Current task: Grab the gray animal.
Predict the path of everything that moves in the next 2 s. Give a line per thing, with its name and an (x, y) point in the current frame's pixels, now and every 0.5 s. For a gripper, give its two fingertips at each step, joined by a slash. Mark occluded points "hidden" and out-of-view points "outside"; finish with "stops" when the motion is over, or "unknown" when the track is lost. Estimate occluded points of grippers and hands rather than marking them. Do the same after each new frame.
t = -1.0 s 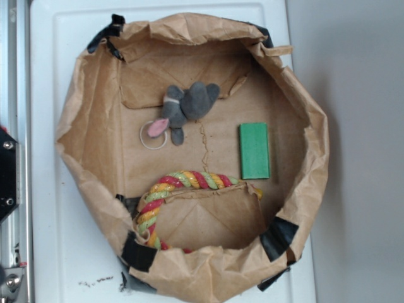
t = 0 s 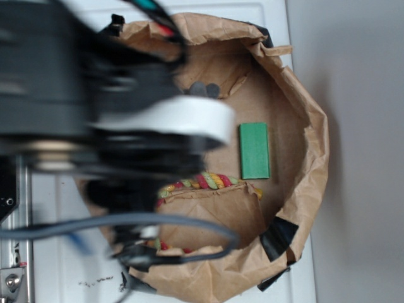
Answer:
robot's right gripper: (137, 156)/(124, 237) (168, 152)/(154, 228) (207, 119)/(198, 181) (193, 106)/(181, 159) (189, 123)/(180, 168)

